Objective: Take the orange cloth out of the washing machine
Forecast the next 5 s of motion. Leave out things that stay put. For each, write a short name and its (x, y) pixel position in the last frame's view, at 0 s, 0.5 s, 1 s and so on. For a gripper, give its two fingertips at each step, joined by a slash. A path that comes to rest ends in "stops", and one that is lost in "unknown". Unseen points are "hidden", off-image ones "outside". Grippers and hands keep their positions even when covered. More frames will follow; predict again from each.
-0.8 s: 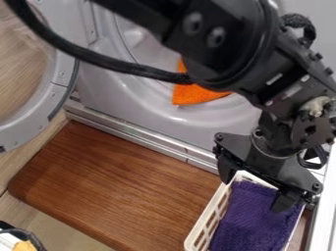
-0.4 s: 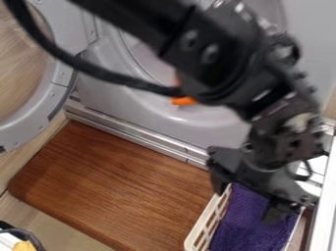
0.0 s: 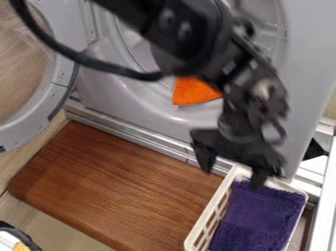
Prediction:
orange cloth: (205, 78) (205, 78) (205, 78) (205, 78) (203, 77) (200, 78) (187, 96) (165, 120) (162, 149) (159, 178) (155, 206)
robot gripper: (207, 172)/(255, 188) (207, 121)/(249, 130) (194, 95)/(233, 104) (181, 89)/(218, 97) (179, 91)/(204, 96) (180, 95)/(194, 97) (171, 111)/(184, 114) (148, 138)/(162, 140) (142, 167)/(166, 168) (137, 195)/(170, 196) (132, 223)/(174, 224)

